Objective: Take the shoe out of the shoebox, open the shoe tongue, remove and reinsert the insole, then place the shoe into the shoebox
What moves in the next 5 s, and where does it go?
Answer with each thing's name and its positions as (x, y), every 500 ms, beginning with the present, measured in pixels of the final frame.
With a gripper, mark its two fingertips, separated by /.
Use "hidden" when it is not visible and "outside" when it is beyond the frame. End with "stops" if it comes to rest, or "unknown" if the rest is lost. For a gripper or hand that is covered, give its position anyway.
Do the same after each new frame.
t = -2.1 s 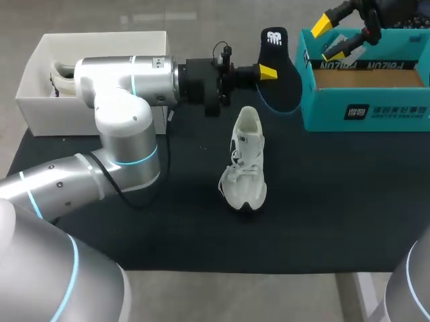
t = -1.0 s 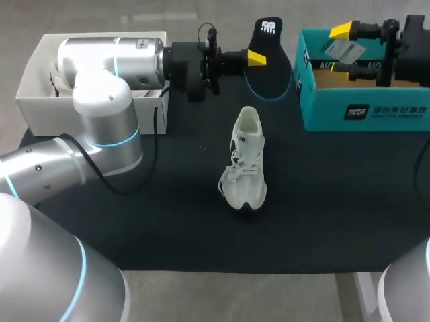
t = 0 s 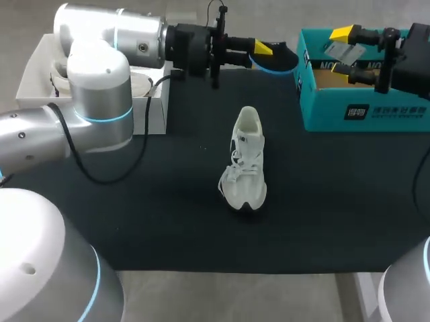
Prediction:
black and blue insole: (274, 58) (273, 54) (272, 50) (273, 44) (269, 37) (267, 40) (267, 46) (266, 46) (266, 49) (266, 54) (269, 55)
robot's left gripper: (272, 55)/(271, 57) (270, 52)/(270, 53) (269, 48)/(268, 50) (269, 42)/(269, 44) (266, 31)/(266, 33) (264, 29)/(264, 30) (265, 25)/(265, 25) (264, 27)/(263, 26) (263, 27)/(262, 26) (268, 36)/(267, 35) (270, 37)/(270, 35)
robot's right gripper: (331, 36)/(332, 66) (329, 37)/(330, 68) (329, 40)/(319, 75) (330, 35)/(320, 71) (330, 35)/(321, 71) (330, 35)/(321, 71) (330, 35)/(320, 70) (329, 35)/(320, 70) (330, 35)/(320, 70) (329, 35)/(320, 71) (313, 26)/(311, 60)

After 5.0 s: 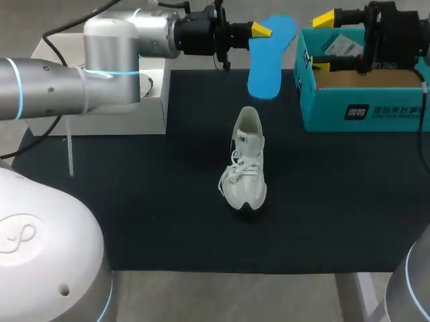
black and blue insole: (269, 55) (274, 57) (277, 54) (270, 58) (270, 63) (271, 65) (271, 66) (271, 65) stops
robot's left gripper: (270, 37)/(270, 35) (276, 38)/(276, 36) (277, 36)/(277, 34) (272, 37)/(272, 35) (269, 46)/(269, 44) (271, 46)/(271, 45) (271, 48)/(272, 46) (269, 46)/(269, 45) stops
robot's right gripper: (313, 26)/(311, 60) (289, 40)/(289, 50) (278, 42)/(278, 48) (287, 37)/(286, 50) (295, 19)/(304, 47) (275, 15)/(302, 42) (263, 9)/(299, 32) (255, 19)/(297, 30) (251, 21)/(295, 22) stops

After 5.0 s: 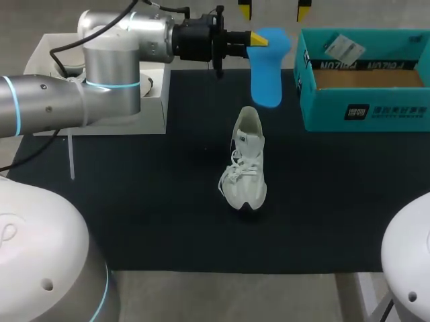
black and blue insole: (267, 64) (267, 66) (267, 64) (260, 59) (257, 62) (258, 61) (258, 61) (258, 60) (258, 60) (258, 52) (259, 42)
robot's left gripper: (267, 47)/(267, 45) (266, 48)/(267, 46) (267, 46)/(267, 45) (258, 41)/(258, 40) (255, 44)/(256, 43) (256, 42)/(256, 41) (256, 42)/(256, 41) (257, 42)/(257, 41) (256, 41)/(256, 40) (257, 34)/(257, 33) (255, 20)/(255, 20)
robot's right gripper: (250, 20)/(294, 22) (250, 20)/(294, 22) (247, 15)/(291, 19) (270, 14)/(313, 25) (292, 19)/(328, 38) (292, 24)/(321, 46) (302, 30)/(318, 58) (307, 38)/(311, 68) (306, 40)/(309, 71) stops

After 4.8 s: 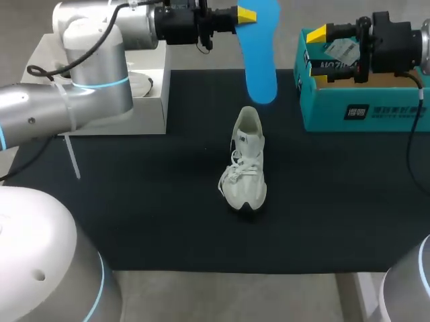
black and blue insole: (259, 40) (261, 44) (259, 36) (262, 31) (263, 28) (264, 30) (267, 34) (269, 37) (269, 38) (274, 45) (278, 47)
robot's left gripper: (256, 20)/(256, 19) (257, 27)/(257, 26) (258, 23)/(258, 24) (260, 25)/(260, 26) (260, 27)/(260, 29) (262, 31)/(262, 32) (263, 37)/(263, 38) (266, 42)/(266, 43) (266, 45)/(266, 47) (272, 48)/(271, 49) (277, 54)/(276, 55)
robot's right gripper: (307, 41)/(309, 71) (307, 41)/(309, 71) (307, 41)/(309, 71) (306, 41)/(309, 71) (307, 41)/(309, 71) (307, 41)/(309, 71) (307, 41)/(309, 71) (307, 40)/(309, 71) (307, 41)/(309, 71) (300, 32)/(303, 60) (288, 39)/(289, 50)

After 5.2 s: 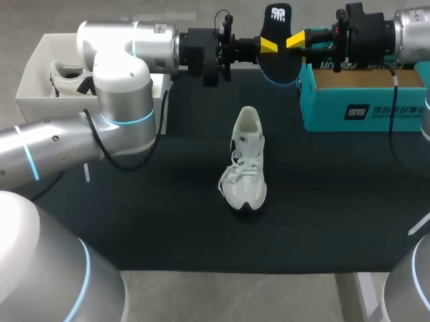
black and blue insole: (279, 47) (282, 48) (282, 48) (288, 46) (288, 42) (288, 38) (284, 29) (282, 25) (270, 20) (263, 16) (262, 24)
robot's left gripper: (277, 51)/(277, 52) (279, 53)/(279, 54) (280, 53)/(279, 56) (258, 44)/(252, 70) (215, 49)/(200, 77) (176, 67)/(159, 93) (160, 74)/(143, 100) stops
robot's right gripper: (287, 44)/(287, 53) (285, 50)/(285, 53) (285, 49)/(285, 51) (291, 49)/(291, 51) (295, 47)/(294, 48) (293, 41)/(293, 42) (289, 30)/(289, 31) (287, 26)/(287, 28) (279, 23)/(279, 24) (266, 22)/(266, 22) (266, 22)/(266, 22)

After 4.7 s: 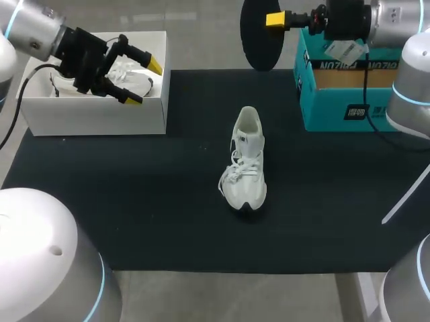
black and blue insole: (263, 15) (262, 30) (256, 53) (251, 70) (251, 74) (248, 74) (247, 79) (247, 87) (246, 97) (246, 107) (248, 112)
robot's right gripper: (266, 21)/(266, 22) (266, 38)/(266, 39) (257, 69)/(258, 70) (255, 83)/(255, 83) (253, 86)/(254, 86) (252, 86)/(253, 86) (249, 93)/(250, 93) (251, 100)/(251, 100) (247, 110)/(248, 110) (247, 121)/(248, 121) (248, 128)/(249, 128)

